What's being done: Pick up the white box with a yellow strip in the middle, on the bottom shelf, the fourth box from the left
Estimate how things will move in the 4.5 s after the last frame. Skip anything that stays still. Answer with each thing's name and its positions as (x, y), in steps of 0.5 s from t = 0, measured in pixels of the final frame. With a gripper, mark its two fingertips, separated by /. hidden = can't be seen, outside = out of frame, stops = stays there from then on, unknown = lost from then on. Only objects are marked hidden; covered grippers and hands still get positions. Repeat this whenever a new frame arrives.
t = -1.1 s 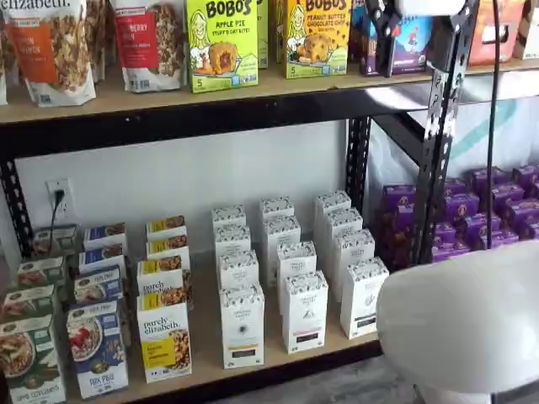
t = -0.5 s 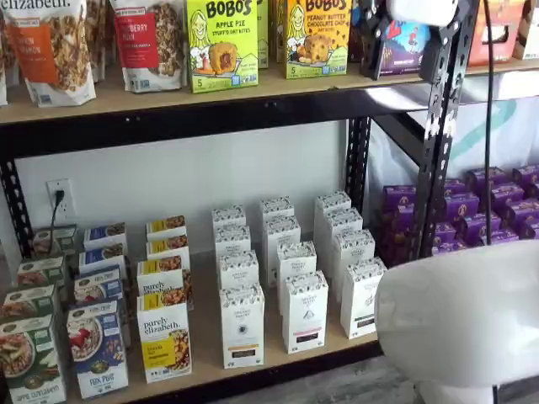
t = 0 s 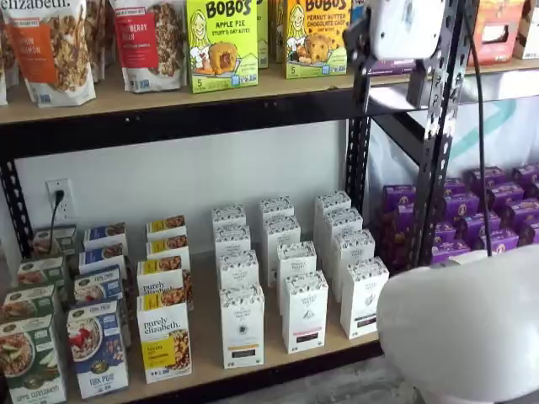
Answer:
gripper: (362, 104)/(412, 102) (341, 153)/(388, 147) (328, 195)/(373, 186) (308, 217)/(350, 209) (285, 229)/(325, 223) (273, 249)/(310, 243) (267, 268)/(304, 260) (259, 277)/(294, 270) (254, 284)/(288, 277) (249, 290)/(282, 284)

